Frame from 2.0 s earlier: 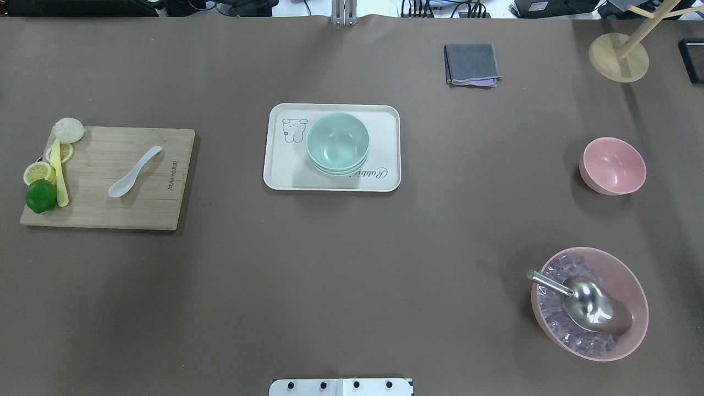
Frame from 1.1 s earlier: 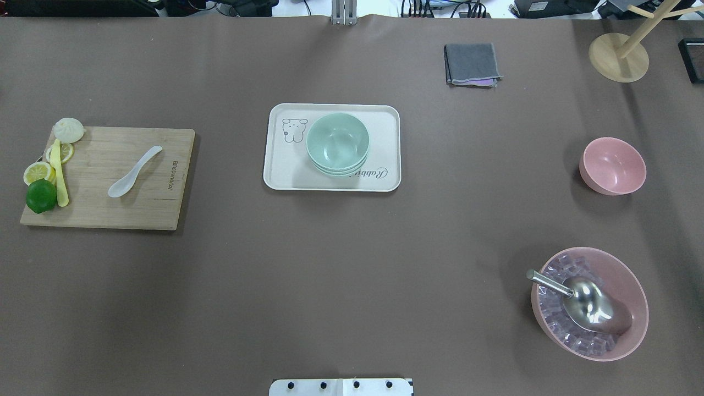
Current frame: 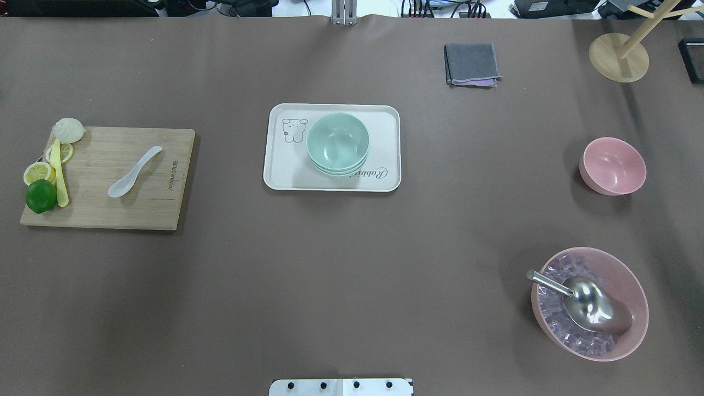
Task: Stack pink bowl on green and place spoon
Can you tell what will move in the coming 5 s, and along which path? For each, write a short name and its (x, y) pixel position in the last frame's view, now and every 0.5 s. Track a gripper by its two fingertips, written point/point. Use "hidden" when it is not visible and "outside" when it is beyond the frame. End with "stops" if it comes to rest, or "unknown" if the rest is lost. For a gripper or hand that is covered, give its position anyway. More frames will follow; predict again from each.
small pink bowl: (613, 166) (613, 166) (613, 166) (613, 166) (592, 155) (568, 136) (402, 113) (336, 134) (336, 139) stops
robot's left gripper: outside outside outside outside outside outside (20, 144)/(64, 147) (54, 128)/(95, 136) (88, 137)/(128, 149) (111, 155)/(145, 168) (125, 156)/(151, 167)
robot's right gripper: outside (660, 175)/(697, 167) (637, 171)/(671, 168) (629, 173)/(654, 172) (619, 169)/(625, 169) (559, 129)/(560, 129) (427, 128)/(428, 128) (366, 149)/(368, 150) (362, 151)/(364, 152) (351, 132)/(374, 144) (369, 119)/(408, 140)

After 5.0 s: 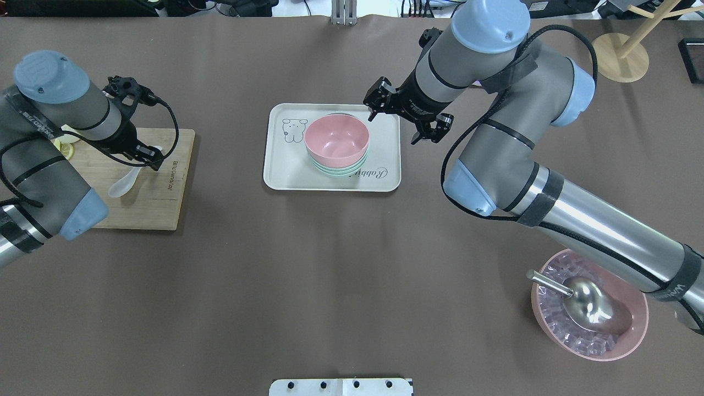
white ceramic spoon: (133, 173) (135, 175) (166, 161) (232, 137) (292, 130) (341, 132) (342, 127) stops
robot's left gripper: (125, 156)/(151, 167) (132, 162)/(144, 167) (167, 147)/(173, 149) (244, 116)/(251, 117) (322, 116)/(329, 116) (338, 117)/(346, 116) (336, 111)/(343, 111) (288, 111)/(322, 110) (147, 121)/(188, 128) outside/(23, 128) outside
robot's right gripper: (371, 119)/(410, 140) (394, 114)/(433, 136) (463, 110)/(503, 128) (536, 131)/(575, 139) (561, 135)/(599, 141) (563, 135)/(602, 141) (563, 134)/(602, 140) (571, 126)/(609, 133) (603, 122)/(642, 126) (656, 117)/(694, 115) (686, 117)/outside

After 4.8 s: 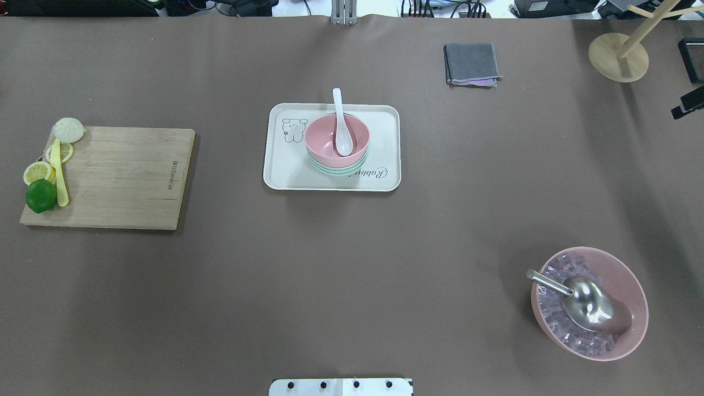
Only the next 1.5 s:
robot's right gripper: (674, 116)/outside (692, 117)/outside stops

